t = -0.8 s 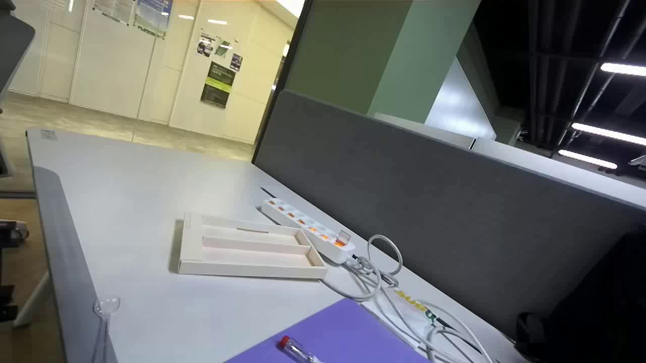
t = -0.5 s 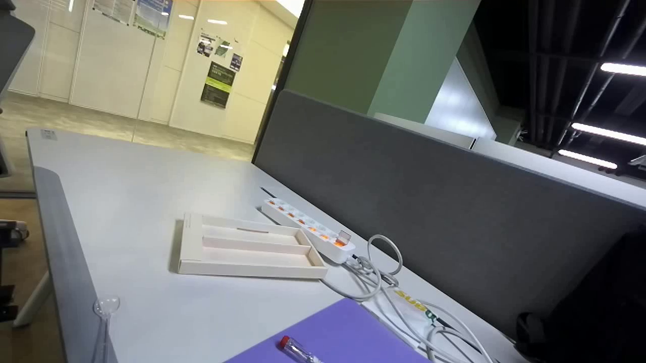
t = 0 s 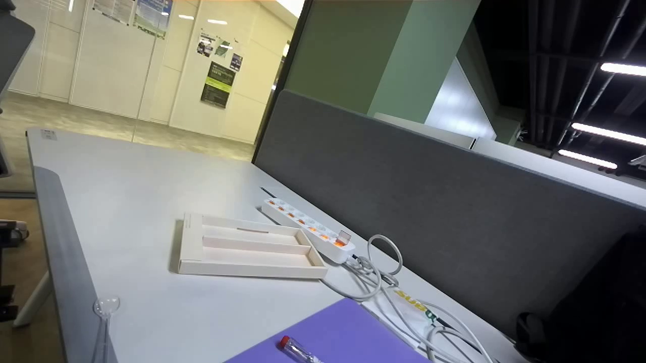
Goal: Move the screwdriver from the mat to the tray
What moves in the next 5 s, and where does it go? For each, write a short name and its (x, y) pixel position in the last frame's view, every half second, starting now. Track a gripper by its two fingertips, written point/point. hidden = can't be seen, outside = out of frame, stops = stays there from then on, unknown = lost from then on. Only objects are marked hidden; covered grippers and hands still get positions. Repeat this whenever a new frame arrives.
gripper: outside outside (518, 133)/(440, 121) (433, 220)/(394, 192) (406, 291)/(378, 251) (404, 301)/(379, 259) (386, 325)/(381, 277) (321, 356)/(337, 309) outside/(329, 321) outside/(314, 343) outside/(311, 360)

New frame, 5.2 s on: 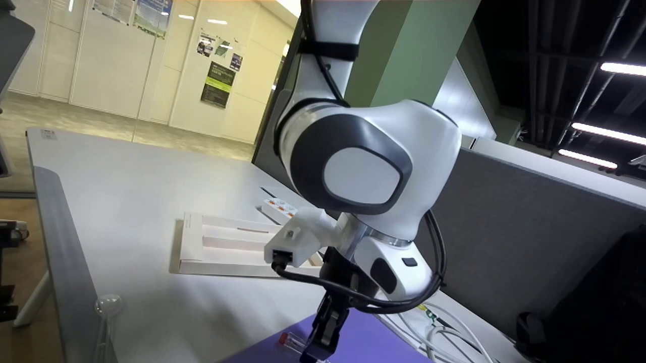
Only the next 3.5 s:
clear screwdriver with red cap: (311, 355) (322, 311) (317, 259) (316, 247) (309, 255) (303, 259) stops
gripper: outside/(310, 354) (312, 318)/(312, 310) (310, 264)/(309, 259) (310, 251)/(308, 246) (303, 260)/(301, 255) (297, 263)/(295, 257) (306, 262)/(299, 243) (331, 247)/(322, 225)

